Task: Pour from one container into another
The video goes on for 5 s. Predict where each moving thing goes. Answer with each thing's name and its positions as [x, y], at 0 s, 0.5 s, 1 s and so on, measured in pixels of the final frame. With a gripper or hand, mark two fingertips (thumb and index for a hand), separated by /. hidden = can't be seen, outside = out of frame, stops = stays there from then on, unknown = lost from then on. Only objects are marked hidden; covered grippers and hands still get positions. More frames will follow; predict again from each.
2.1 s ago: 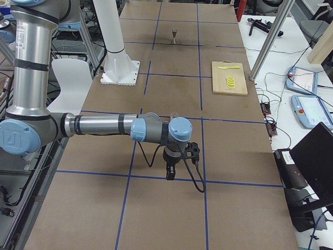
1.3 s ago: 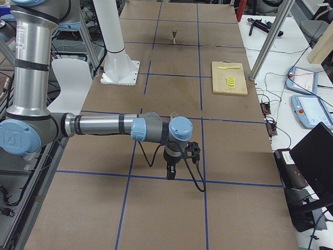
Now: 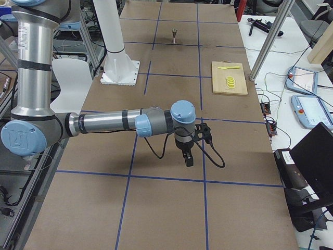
robot's left gripper: outside outside [198, 5]/[194, 9] [192, 12]/[188, 16] [187, 19]/[184, 23] [180, 25]/[177, 30] [177, 29]/[174, 34] [176, 32]/[174, 37] [176, 33]/[174, 38] [176, 35]/[174, 40] [176, 37]/[174, 41]

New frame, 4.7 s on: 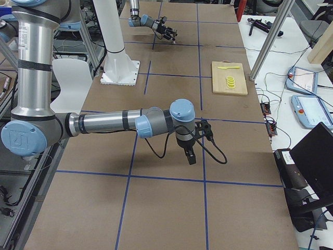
steel jigger: [174, 36] [174, 36] [174, 36] [174, 36] [174, 36] [174, 36] [173, 36] [171, 37] [170, 38] [172, 41] [177, 48]
robot's left gripper: [176, 36]/[174, 41] [176, 37]/[175, 41] [176, 37]/[175, 40] [176, 37]/[174, 40] [176, 37]/[174, 40] [176, 37]/[175, 38] [176, 36]/[175, 37] [174, 36]/[173, 37] [170, 41]/[168, 42] [173, 45]/[170, 45] [181, 54]/[179, 54]
robot's right gripper: [185, 146]/[191, 162] [185, 146]/[191, 162] [185, 146]/[191, 162] [185, 146]/[191, 162] [185, 146]/[191, 162] [185, 145]/[191, 162] [186, 145]/[192, 161] [186, 144]/[193, 160] [191, 140]/[198, 156] stops

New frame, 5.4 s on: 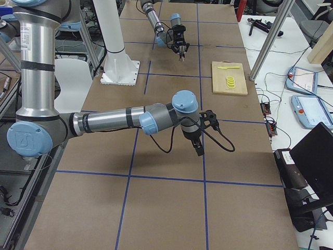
robot's right gripper: [193, 138]/[200, 153] [192, 124]/[198, 139] [188, 104]/[192, 117] [184, 104]/[186, 117] [180, 101]/[181, 113] [177, 103]/[177, 114] [175, 106]/[175, 117] [174, 110]/[174, 120] [175, 113]/[175, 123] stops

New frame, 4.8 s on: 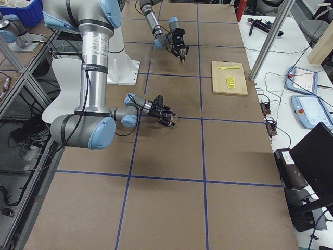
small clear glass cup: [174, 118] [175, 117] [175, 117] [177, 112] [180, 101] [183, 91] [185, 79] [185, 66] [185, 56] [184, 53] [184, 52]
robot's right gripper: [175, 116]/[175, 124] [176, 117]/[176, 123] [177, 116]/[177, 121] [179, 111]/[179, 116] [184, 104]/[185, 109] [186, 93]/[188, 96] [187, 75]/[190, 78] [189, 61]/[191, 64] [186, 57]/[189, 58] [185, 56]/[187, 56] [184, 55]/[187, 55]

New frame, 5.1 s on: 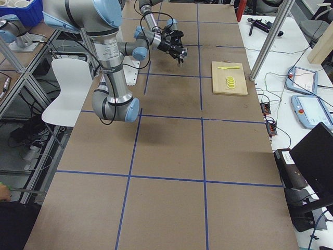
hand on the left: [7, 189]/[10, 197] [16, 170]/[20, 178] [24, 152]/[30, 159] [32, 141]/[38, 148] [41, 140]/[44, 147] [49, 139]/[50, 145] [56, 139]/[55, 144] [59, 139]/[58, 144] [62, 139]/[61, 144] stops
hand on the right: outside outside outside [27, 132]/[42, 130] [31, 129]/[41, 130] [35, 126]/[41, 129] [40, 123]/[44, 127] [48, 120]/[53, 123] [56, 117]/[62, 119] [56, 116]/[62, 121] [56, 116]/[62, 122]
robot's right gripper: [184, 55]/[187, 55] [184, 54]/[186, 53] [184, 54]/[187, 51] [184, 52]/[187, 48] [184, 52]/[187, 48] [184, 53]/[187, 48] [184, 53]/[187, 47] [184, 53]/[187, 47] [184, 53]/[187, 47] [184, 50]/[187, 45] [185, 47]/[188, 44]

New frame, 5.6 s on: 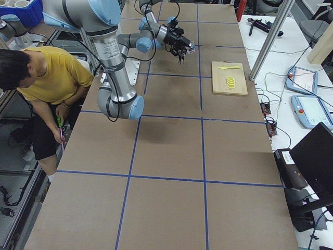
steel jigger: [182, 56] [181, 48] [180, 40] [180, 32] [181, 28] [182, 26] [182, 29] [182, 31] hidden hidden hidden
small clear glass cup: [190, 47] [193, 47] [196, 46] [198, 45] stops
robot's left gripper: [182, 60]/[180, 61] [185, 55]/[183, 56] [188, 44]/[185, 44] [181, 32]/[179, 32] [185, 24]/[183, 24] [185, 25]/[184, 26] [185, 29]/[184, 30] [183, 33]/[183, 34] [181, 34]/[181, 35] [179, 36]/[179, 37] [179, 37]/[178, 39]
robot's right gripper: [191, 51]/[194, 48] [199, 49]/[202, 47] stops

